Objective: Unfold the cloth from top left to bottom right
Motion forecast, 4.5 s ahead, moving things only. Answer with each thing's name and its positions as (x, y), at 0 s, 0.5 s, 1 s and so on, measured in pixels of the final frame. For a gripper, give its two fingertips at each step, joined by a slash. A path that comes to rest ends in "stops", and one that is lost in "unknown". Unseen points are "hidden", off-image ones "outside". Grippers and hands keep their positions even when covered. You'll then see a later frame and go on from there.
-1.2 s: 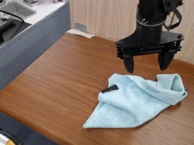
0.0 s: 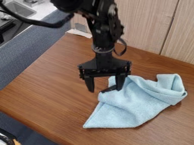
light blue cloth: (134, 100) (134, 100) (133, 98) (130, 93) (132, 95) (136, 100) (141, 105) (145, 108) stops
black robot gripper: (92, 92)/(119, 90) (92, 97)/(117, 98) (97, 98)/(112, 99) (98, 91)/(105, 92) (118, 104)/(124, 105) (142, 122)/(149, 124) (153, 136)/(167, 138) (143, 143)/(173, 144) (142, 134)/(178, 140) (144, 124)/(181, 134)

